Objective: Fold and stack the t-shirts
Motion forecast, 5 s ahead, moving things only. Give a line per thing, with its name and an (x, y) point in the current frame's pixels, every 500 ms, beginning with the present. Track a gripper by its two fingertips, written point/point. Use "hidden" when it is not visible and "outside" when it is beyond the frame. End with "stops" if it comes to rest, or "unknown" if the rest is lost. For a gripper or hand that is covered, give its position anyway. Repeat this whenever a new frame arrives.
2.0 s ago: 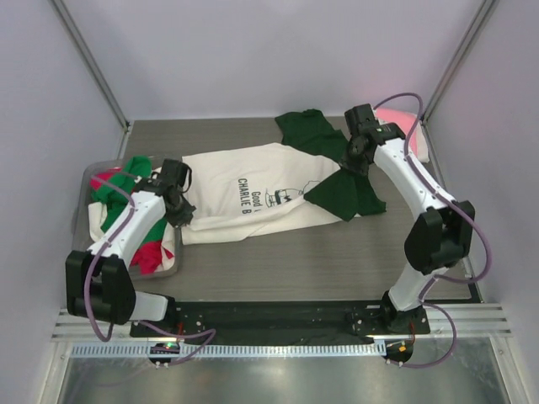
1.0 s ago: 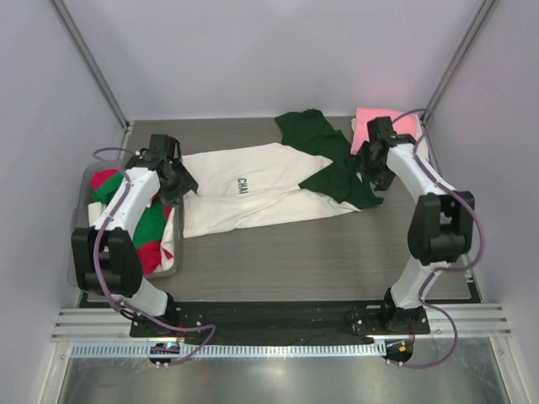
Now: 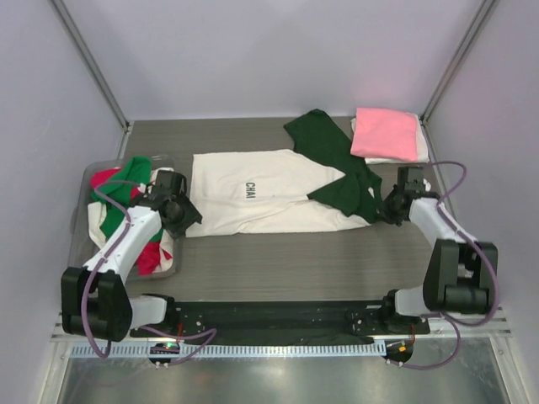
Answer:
cream and dark green t-shirt: (288, 183) (299, 192) (308, 197) (309, 199) (309, 199) (309, 200) (308, 206) stops
robot's left gripper: (187, 233)/(199, 222) (195, 247)/(208, 237) (204, 254)/(218, 244) (200, 259)/(213, 250) (201, 249)/(213, 239) (207, 245)/(207, 245) (202, 253)/(203, 252) (190, 261)/(203, 249) (170, 225)/(192, 215) (163, 229)/(186, 223) (166, 229)/(188, 223)
robot's right gripper: (380, 217)/(380, 217) (388, 234)/(388, 235) (401, 237)/(401, 237) (399, 236)/(400, 236) (397, 236)/(397, 236) (399, 237)/(399, 237) (405, 239)/(405, 240) (399, 230)/(409, 255) (357, 152)/(379, 167) (328, 110)/(349, 116) (329, 122)/(345, 125)

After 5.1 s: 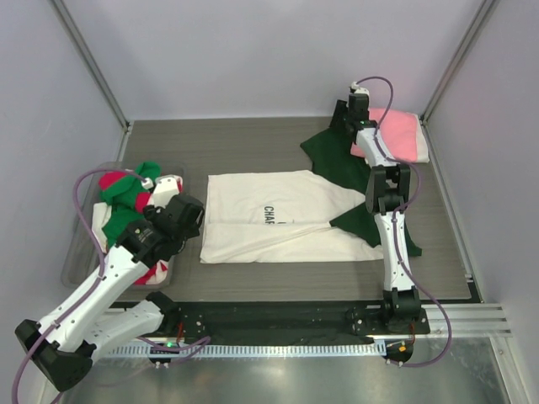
cream and dark green t-shirt: (309, 209) (309, 209) (309, 209) (309, 209) (309, 209) (309, 209) (309, 209) (308, 212) (305, 219) (302, 224) (302, 228)
robot's left gripper: (166, 229)/(188, 223) (165, 228)/(186, 223) (172, 221)/(195, 215) (197, 166)/(213, 160) (200, 176)/(212, 171) (206, 179)/(214, 175) (212, 177)/(212, 177) (209, 185)/(209, 185) (208, 193)/(208, 193) stops
robot's right gripper: (330, 122)/(343, 125) (331, 127)/(331, 127) (329, 131)/(329, 131) (328, 127)/(328, 127) (328, 128)/(328, 128) (328, 128)/(328, 128) (326, 132)/(326, 132) (337, 140)/(337, 140) (369, 167)/(369, 167) (388, 202)/(388, 202) (404, 219)/(404, 219)

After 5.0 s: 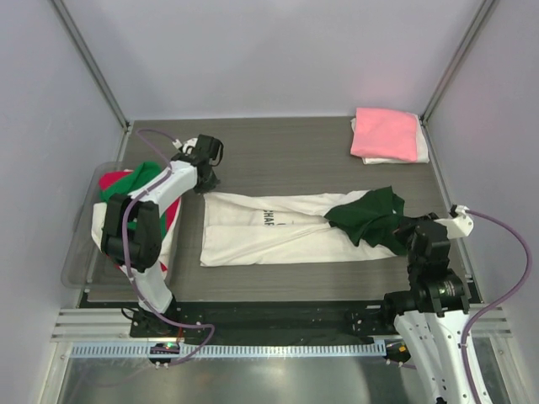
cream and dark green t-shirt: (302, 228) (302, 229) (302, 229) (300, 229) (291, 233) (279, 230) (285, 215) (285, 210) stops
robot's left gripper: (207, 190)/(207, 190) (198, 211)/(205, 207) (214, 186)/(227, 182) (234, 215)/(245, 214) (239, 253)/(250, 252) (254, 285)/(267, 282) (276, 271)/(289, 267) (252, 268)/(266, 266) (235, 251)/(253, 246) (227, 277)/(245, 271) (235, 283)/(249, 278)
robot's right gripper: (404, 218)/(404, 218) (396, 229)/(406, 252) (383, 200)/(398, 222) (353, 218)/(370, 237) (326, 200)/(343, 217) (280, 171)/(296, 184) (267, 141)/(282, 153) (281, 136)/(296, 149) (306, 132)/(325, 146) (322, 268)/(338, 277) (320, 282)/(327, 285)

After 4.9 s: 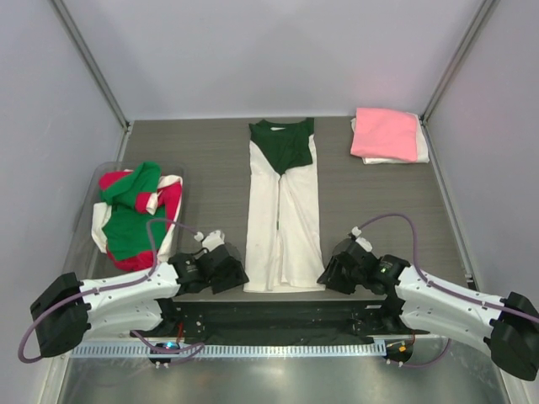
cream and dark green t-shirt: (285, 208) (284, 210) (283, 204) (280, 182) (279, 180) (279, 178) stops
robot's left gripper: (232, 284)/(247, 279) (247, 284)/(250, 283) (253, 273)/(253, 273) (237, 223)/(237, 223) (241, 194)/(241, 194) (245, 185)/(245, 185) (247, 166)/(247, 166) (250, 170)/(250, 170) (238, 155)/(246, 150) (207, 198)/(217, 194) (191, 225)/(201, 222)
robot's right gripper: (319, 281)/(327, 286) (323, 284)/(324, 284) (319, 276)/(319, 276) (316, 214)/(316, 214) (314, 191)/(315, 191) (310, 180)/(310, 180) (310, 166)/(310, 166) (307, 171)/(307, 171) (299, 143)/(315, 149) (265, 181)/(280, 181) (271, 178)/(285, 177)

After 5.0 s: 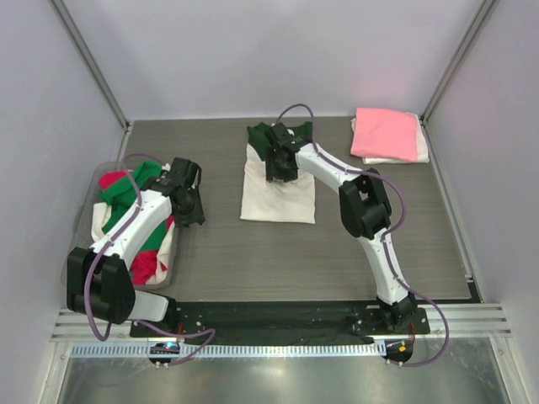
cream and dark green t-shirt: (279, 173) (279, 173) (279, 173) (279, 173) (279, 173) (281, 179) (283, 188) (280, 203) (278, 219) (277, 223) (278, 218)
robot's left gripper: (190, 226)/(200, 223) (194, 224)/(204, 221) (218, 219)/(231, 213) (232, 222)/(242, 216) (241, 218)/(245, 215) (245, 217)/(245, 217) (247, 228)/(247, 228) (238, 257)/(238, 257) (233, 232)/(233, 232) (230, 208)/(230, 208) (232, 190)/(232, 190)
robot's right gripper: (271, 180)/(285, 180) (284, 140)/(299, 142) (306, 217)/(321, 222) (305, 217)/(315, 222) (307, 217)/(312, 220) (310, 220)/(311, 221) (317, 229)/(317, 229) (325, 254)/(325, 254) (326, 225)/(326, 225) (324, 206)/(324, 206) (318, 184)/(318, 184)

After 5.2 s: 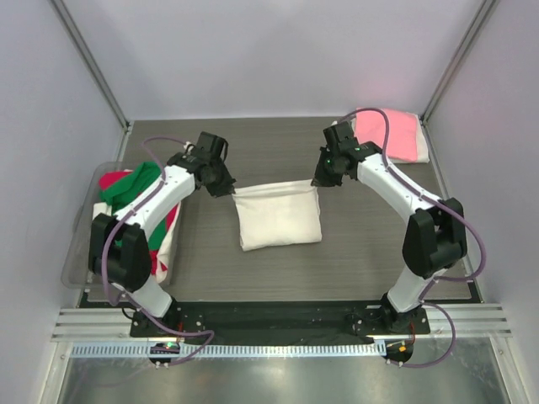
robot's left gripper: (232, 191)/(232, 191) (230, 187)/(233, 185) (218, 176)/(231, 170) (256, 235)/(265, 231) (239, 233)/(248, 231) (227, 224)/(236, 222) (207, 233)/(218, 231) (192, 234)/(203, 233) (185, 237)/(203, 235) stops
robot's right gripper: (316, 184)/(316, 184) (305, 174)/(321, 179) (296, 167)/(313, 172) (299, 227)/(307, 230) (315, 236)/(326, 240) (268, 218)/(277, 220) (265, 233)/(268, 236) (256, 220)/(271, 225) (307, 191)/(329, 198) (299, 189)/(315, 196) (299, 203)/(299, 204)

